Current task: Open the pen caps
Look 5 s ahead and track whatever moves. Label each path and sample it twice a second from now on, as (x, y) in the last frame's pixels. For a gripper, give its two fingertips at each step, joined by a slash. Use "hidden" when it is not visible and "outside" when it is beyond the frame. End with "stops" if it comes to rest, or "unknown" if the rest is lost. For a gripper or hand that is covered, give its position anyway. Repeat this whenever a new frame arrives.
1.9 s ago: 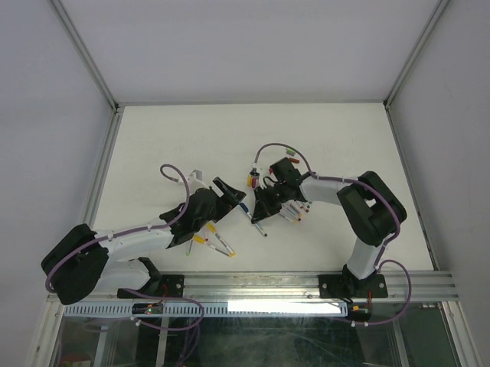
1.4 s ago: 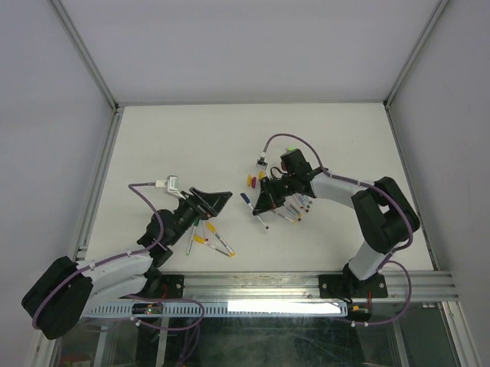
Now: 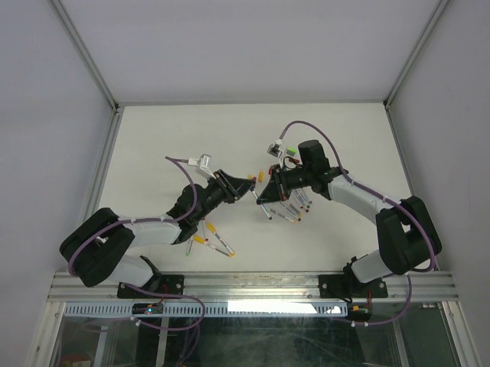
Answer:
white pen body with blue tip: (262, 204) (259, 205) (257, 205) (259, 210) (265, 219) (271, 219) (273, 215) stops
blue pen cap: (252, 187) (235, 166) (218, 145) (203, 139) (203, 169) (206, 186) (216, 196) (228, 199) (234, 195) hidden (244, 184)
robot's left gripper: (252, 181)/(254, 180) (253, 178)/(254, 178) (248, 173)/(249, 172) (198, 122)/(198, 122) (200, 169)/(201, 168) (204, 180)/(204, 178) (213, 189)/(214, 187) (231, 193)/(232, 192) (235, 191)/(237, 190) (236, 191)/(240, 187) (231, 188)/(236, 184)
robot's right gripper: (257, 201)/(257, 201) (256, 202)/(258, 200) (255, 200)/(255, 200) (257, 213)/(257, 213) (267, 223)/(267, 223) (272, 223)/(272, 222) (276, 217)/(276, 216) (276, 217)/(277, 215) (275, 217)/(278, 213) stops

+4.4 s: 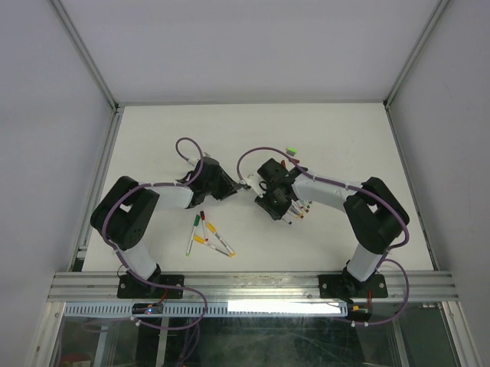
white pen body with yellow tip: (223, 242) (223, 242) (223, 242) (223, 242) (223, 242) (223, 242) (223, 242) (223, 241) (226, 240) (231, 236) (236, 233)
robot's left gripper: (236, 191)/(240, 187) (233, 189)/(238, 185) (217, 189)/(223, 185) (205, 201)/(220, 191) (211, 214)/(228, 202) (208, 224)/(229, 208) (205, 231)/(226, 214) (210, 231)/(227, 219) (217, 230)/(225, 226) (225, 222)/(227, 221) (228, 218)/(230, 217)
robot's right gripper: (274, 218)/(277, 214) (275, 215)/(278, 211) (273, 214)/(276, 209) (273, 212)/(276, 208) (273, 213)/(276, 208) (273, 212)/(276, 208) (273, 212)/(276, 208) (273, 212)/(276, 208) (272, 213)/(275, 208) (266, 206)/(274, 196) (255, 224)/(259, 213)

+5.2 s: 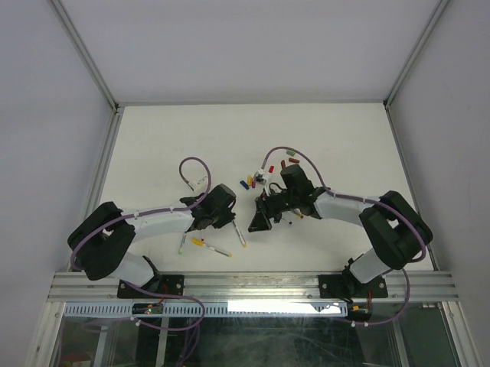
white pen body with yellow tip: (238, 232) (244, 229) (250, 226) (255, 221) (261, 212) (268, 202) (269, 200) (269, 201) (271, 202) (270, 204) (266, 204)
yellow pen cap: hidden hidden (238, 213) (242, 209) (248, 200) (254, 191) (256, 189) (256, 189) (257, 190) (249, 183) (232, 168)
robot's left gripper: (231, 218)/(233, 217) (238, 218)/(240, 217) (239, 215)/(240, 213) (230, 209)/(239, 198) (229, 192)/(243, 194) (236, 196)/(245, 205) (236, 194)/(245, 204) (242, 189)/(252, 195) (250, 183)/(257, 183) (259, 186)/(262, 185) (256, 182)/(257, 182)
robot's right gripper: (248, 229)/(254, 220) (244, 231)/(251, 224) (246, 230)/(248, 229) (252, 224)/(252, 224) (265, 208)/(265, 208) (269, 206)/(269, 206) (269, 207)/(269, 207) stops

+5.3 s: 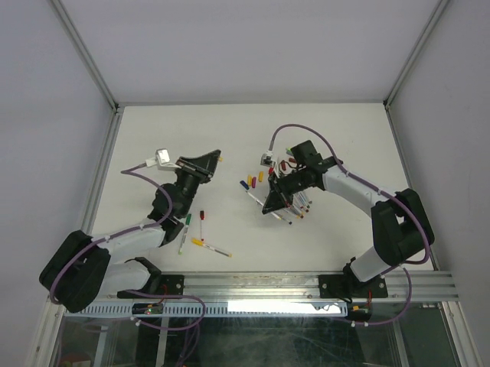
white pen body with yellow tip: (263, 205) (266, 211) (268, 214) (270, 215) stops
yellow pen cap: (220, 158) (209, 166) (210, 188) (210, 190) (210, 191) (211, 192) (212, 193) (213, 194) (216, 197) (219, 200) (223, 200)
robot's left gripper: (218, 151)/(219, 151) (202, 156)/(204, 155) (207, 181)/(209, 180) (207, 183)/(209, 182) (208, 184)/(210, 183) (209, 186)/(211, 185) (210, 186)/(212, 185) (212, 187)/(214, 186) (215, 190)/(216, 189) (218, 193)/(220, 192) (226, 193)/(228, 192)
robot's right gripper: (263, 211)/(263, 211) (267, 216)/(267, 215) (269, 219)/(269, 219) (272, 220)/(272, 220) (273, 220)/(273, 219) (273, 221)/(274, 219) (272, 222)/(273, 219) (271, 222)/(273, 219) (270, 222)/(273, 218) (269, 221)/(272, 215) (270, 215)/(274, 210)

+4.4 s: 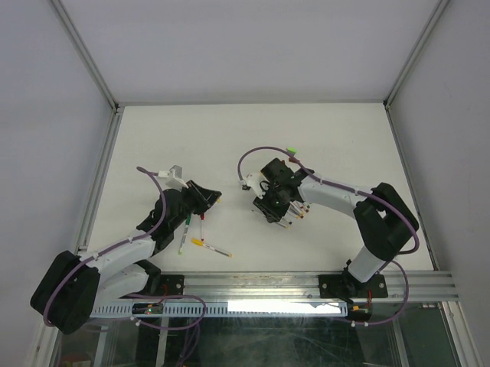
yellow pen cap: (218, 200) (223, 200) hidden (241, 193) (239, 193) stops
robot's left gripper: (218, 193)/(219, 192) (224, 193)/(226, 192) (231, 191)/(234, 190) (238, 191)/(240, 190) (236, 191)/(242, 189) (223, 186)/(239, 181) (210, 198)/(232, 196) (199, 209)/(223, 208) (198, 211)/(218, 210) (196, 213)/(212, 212) (201, 213)/(205, 213)
robot's right gripper: (269, 221)/(272, 216) (270, 216)/(273, 211) (275, 207)/(279, 202) (276, 207)/(279, 201) (275, 207)/(278, 202) stops

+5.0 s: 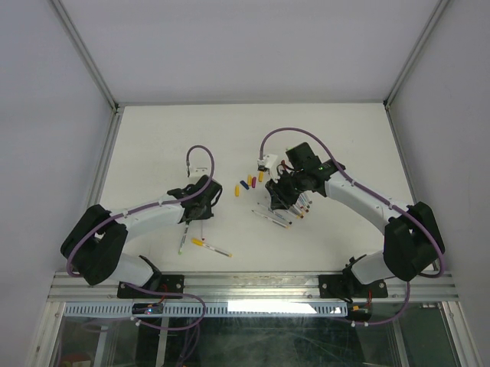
white pen body with red tip: (202, 228) (217, 215) (236, 208) (253, 204) (260, 201) (262, 202) (263, 202) (262, 202) (261, 202) (260, 206) (265, 223)
red pen cap: hidden (221, 195) (233, 194) (249, 191) (256, 188) (256, 189) (257, 189) (247, 178) (228, 158) (211, 147) (207, 186)
robot's left gripper: (202, 213)/(204, 213) (211, 196)/(214, 195) (232, 192)/(234, 191) (248, 186)/(249, 185) (253, 184)/(255, 184) (240, 178)/(254, 177) (248, 183)/(260, 182) (256, 186)/(261, 185) (255, 176)/(256, 176) (209, 141)/(210, 140) (205, 185)/(207, 183)
robot's right gripper: (272, 207)/(275, 202) (262, 215)/(266, 206) (255, 214)/(257, 204) (254, 210)/(257, 202) (257, 206)/(257, 206) (259, 204)/(259, 204) (261, 207)/(261, 207) (261, 207)/(261, 207) (259, 200)/(259, 200) (258, 216)/(258, 216) (267, 231)/(267, 231)

